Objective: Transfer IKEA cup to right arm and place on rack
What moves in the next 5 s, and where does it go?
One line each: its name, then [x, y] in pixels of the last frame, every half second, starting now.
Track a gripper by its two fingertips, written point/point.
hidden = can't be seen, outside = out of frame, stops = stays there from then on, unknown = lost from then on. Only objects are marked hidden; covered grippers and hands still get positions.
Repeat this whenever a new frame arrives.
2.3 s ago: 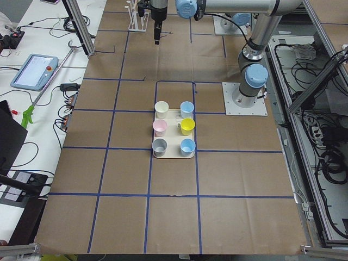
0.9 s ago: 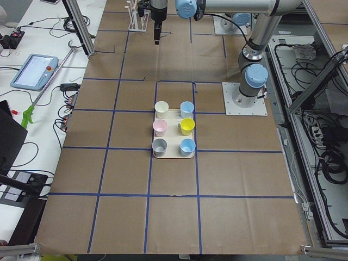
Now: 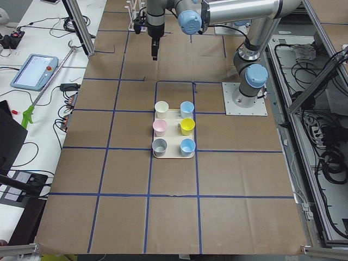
cream cup: [162, 110] [162, 110] [162, 110] [162, 110] [162, 110] [162, 110] [162, 111] [162, 111] [161, 107] [152, 91] [139, 70]
robot's left gripper: [155, 60]/[157, 48] [162, 82]/[164, 69] [163, 92]/[165, 79] [162, 100]/[163, 87] [161, 104]/[162, 92] [162, 108]/[164, 96] [163, 107]/[164, 99] [164, 106]/[164, 105] [163, 103]/[163, 102] [156, 84]/[156, 84] [142, 64]/[142, 64]
robot's right gripper: outside outside outside outside outside outside/[160, 4] outside/[163, 9] outside/[163, 8] outside/[164, 7] outside/[162, 4] outside

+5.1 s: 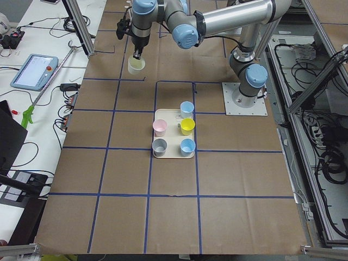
cream cup: [136, 65] [134, 49] [132, 33] [135, 23] [143, 18] [150, 13] stops
robot's left gripper: [138, 58]/[138, 58] [127, 36]/[127, 36] [134, 27]/[135, 27] [143, 20]/[143, 20] [151, 15]/[152, 15] [158, 13]/[159, 12] stops
robot's right gripper: outside outside/[161, 1] outside/[160, 0] outside/[159, 6] outside/[158, 11] [147, 2]/[154, 14] [147, 3]/[154, 15] [148, 5]/[155, 17] [148, 6]/[155, 18] [146, 4]/[153, 17] [145, 4]/[152, 16]

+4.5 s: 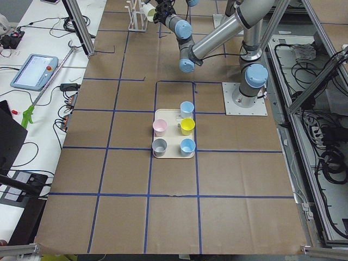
robot's left gripper: [156, 11]/[157, 11] [156, 11]/[157, 10] [156, 11]/[157, 10] [156, 11]/[157, 10] [156, 10]/[157, 10] [156, 10]/[157, 10] [154, 11]/[156, 10] [149, 16]/[159, 9] [145, 23]/[157, 14] [131, 28]/[141, 16] [132, 41]/[135, 26]
robot's right gripper: [146, 4]/[153, 17] [145, 4]/[152, 16] [144, 4]/[151, 16] [143, 5]/[150, 17] [143, 7]/[150, 18] [143, 9]/[148, 17] [143, 9]/[148, 17] [143, 9]/[148, 17] [141, 6]/[146, 15] outside/[139, 2] outside

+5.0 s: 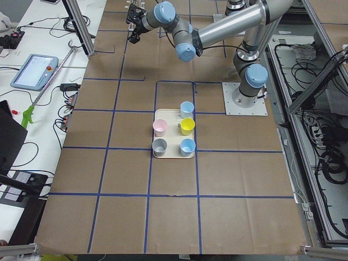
cream cup: hidden hidden hidden [125, 3] [127, 6] [128, 11] stops
robot's left gripper: [130, 40]/[134, 24] [155, 44]/[156, 32] [163, 43]/[164, 32] [158, 46]/[159, 35] [158, 45]/[159, 34] [159, 44]/[160, 33] [159, 43]/[160, 32] [161, 45]/[162, 34] [175, 66]/[176, 54] [185, 85]/[185, 72] [184, 100]/[184, 89]
robot's right gripper: outside outside outside [120, 1]/outside [122, 4]/outside [123, 4]/outside outside outside outside outside outside

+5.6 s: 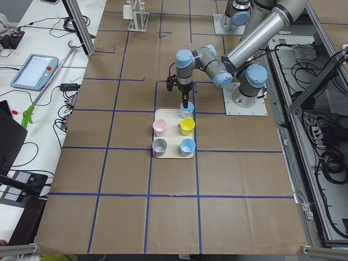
light blue cup: [186, 110] [185, 108] [183, 106] [181, 104] [164, 80] [147, 56] [135, 36] [136, 27] [137, 19] [139, 14] [142, 11]
robot's left gripper: [186, 107]/[186, 96] [189, 112]/[189, 102] [189, 108]/[189, 107] [182, 98]/[182, 98] [174, 78]/[174, 78] [155, 58]/[155, 57] [137, 26]/[137, 25] [136, 13]/[137, 13] [142, 15]/[142, 15] [147, 12]/[147, 12] [149, 11]/[149, 11]
robot's right gripper: outside outside outside outside outside outside/[152, 4] outside/[155, 7] outside/[156, 8] outside/[154, 6] outside/[153, 9] [144, 2]/[152, 15]

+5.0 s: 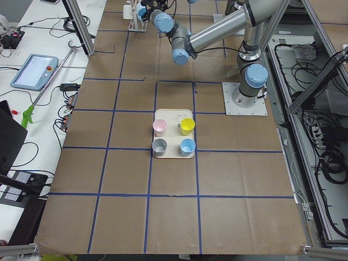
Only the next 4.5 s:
light blue cup: [142, 11] [142, 11] [142, 12] [142, 12] [141, 12] [141, 12] [141, 12] [139, 10] [137, 7] [135, 5]
robot's left gripper: [149, 11]/[149, 11] [149, 11]/[149, 11] [149, 11]/[149, 11] [149, 11]/[149, 10] [149, 10]/[149, 10] [148, 10]/[149, 10] [148, 10]/[149, 10] [145, 11]/[150, 8] [139, 16]/[152, 8] [132, 24]/[144, 15]
robot's right gripper: [145, 2]/[153, 15] [142, 2]/[149, 15] [138, 2]/[146, 15] [137, 5]/[145, 17] [137, 5]/[144, 17] [136, 5]/[144, 16] [137, 7]/[143, 16] [137, 7]/[143, 16] [136, 7]/[142, 15] outside/[135, 5]

